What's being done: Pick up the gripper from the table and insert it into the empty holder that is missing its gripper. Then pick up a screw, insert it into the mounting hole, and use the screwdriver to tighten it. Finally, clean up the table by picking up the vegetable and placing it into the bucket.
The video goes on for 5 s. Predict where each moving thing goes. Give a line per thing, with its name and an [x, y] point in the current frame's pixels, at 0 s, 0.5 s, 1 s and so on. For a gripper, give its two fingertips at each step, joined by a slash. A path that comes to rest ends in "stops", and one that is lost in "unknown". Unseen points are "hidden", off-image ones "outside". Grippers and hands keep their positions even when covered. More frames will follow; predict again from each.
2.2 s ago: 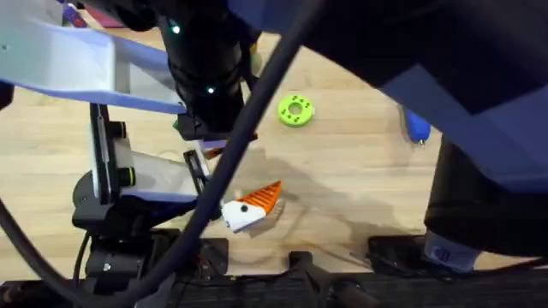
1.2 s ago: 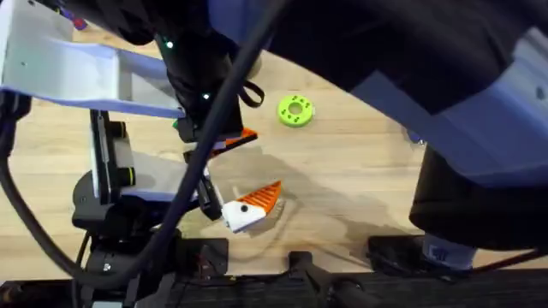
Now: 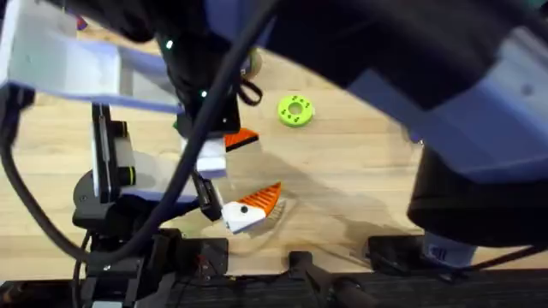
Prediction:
small black screw: hidden [216, 138] [216, 138] [216, 138] [216, 138] [218, 144] [221, 153] [224, 161] stops
left gripper: [259, 138]/[281, 182] [259, 137]/[281, 181] [259, 137]/[281, 181] [259, 137]/[281, 181] [259, 137]/[281, 181] [261, 142]/[278, 176] [265, 149]/[273, 166] [269, 156]/[270, 158] stops
right gripper: [216, 157]/[223, 111] [224, 104]/[253, 47] [294, 108]/[347, 72] [350, 110]/[414, 95] [385, 110]/[444, 113] [399, 110]/[456, 121] [398, 110]/[455, 121] [398, 110]/[454, 121] [399, 101]/[452, 111] [396, 90]/[445, 95] [391, 98]/[432, 99]

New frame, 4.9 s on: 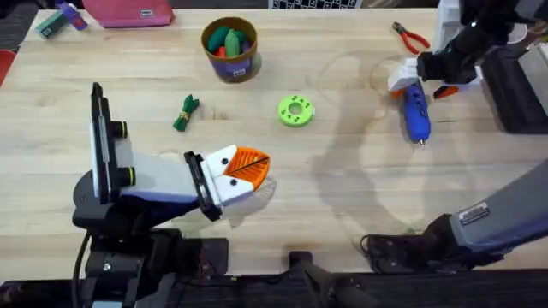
blue electric screwdriver: [414, 107] [414, 107] [412, 106] [437, 51] [429, 12] [351, 4] [279, 20] [235, 42] [190, 64] [179, 77] [178, 85]
right gripper: [392, 97]/[433, 98] [387, 104]/[426, 104] [401, 103]/[423, 103] [426, 34]/[452, 39] outside outside outside outside [170, 92]/[176, 56] [168, 97]/[174, 61] [169, 108]/[174, 70]

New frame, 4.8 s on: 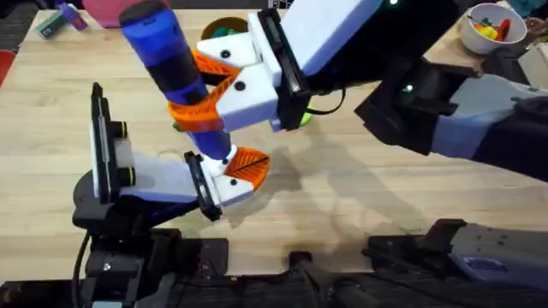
blue electric screwdriver: [177, 83] [180, 88] [180, 88] [180, 89] [179, 90] [179, 91] [173, 73] [168, 55] [240, 67] [312, 80] [369, 92]
right gripper: [168, 104]/[173, 68] [171, 114]/[176, 74] [171, 114]/[176, 74] [170, 114]/[175, 74] [170, 114]/[174, 75] [169, 115]/[173, 75] [158, 95]/[164, 56] [146, 74]/[154, 36] [219, 83]/[226, 53] [291, 92]/[298, 70] [350, 101]/[357, 85]

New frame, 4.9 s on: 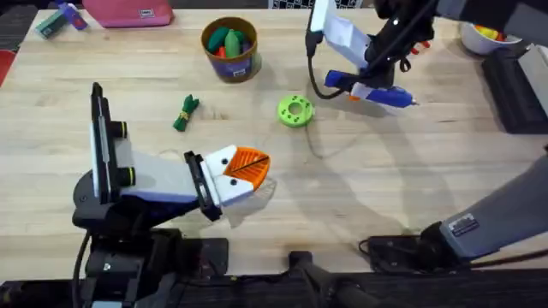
small black screw: [224, 161] [224, 161] [223, 158] [215, 137] [189, 138] hidden hidden hidden hidden hidden hidden
left gripper: [269, 156]/[270, 158] [269, 156]/[270, 158] [267, 155]/[271, 161] [258, 135]/[281, 180] [230, 130]/[264, 159] [190, 120]/[239, 137] [147, 109]/[211, 114] [122, 97]/[176, 104] [149, 106]/[188, 116] [166, 112]/[189, 120] [175, 114]/[185, 119]
right gripper: [349, 98]/[356, 83] [351, 110]/[358, 92] [349, 121]/[361, 83] [351, 74]/[379, 19] [342, 54]/[377, 7] [347, 74]/[391, 38] [355, 104]/[409, 80] [353, 106]/[406, 84] stops

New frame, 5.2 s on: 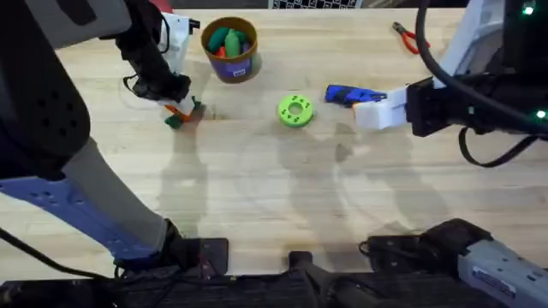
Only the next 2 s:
green toy vegetable bundle: [183, 112] [165, 43] [188, 12] [214, 30] [230, 41]
left gripper: [177, 114]/[184, 119] [159, 46]/[167, 49] [180, 10]/[195, 13] [197, 19]/[227, 25] [206, 25]/[246, 33]

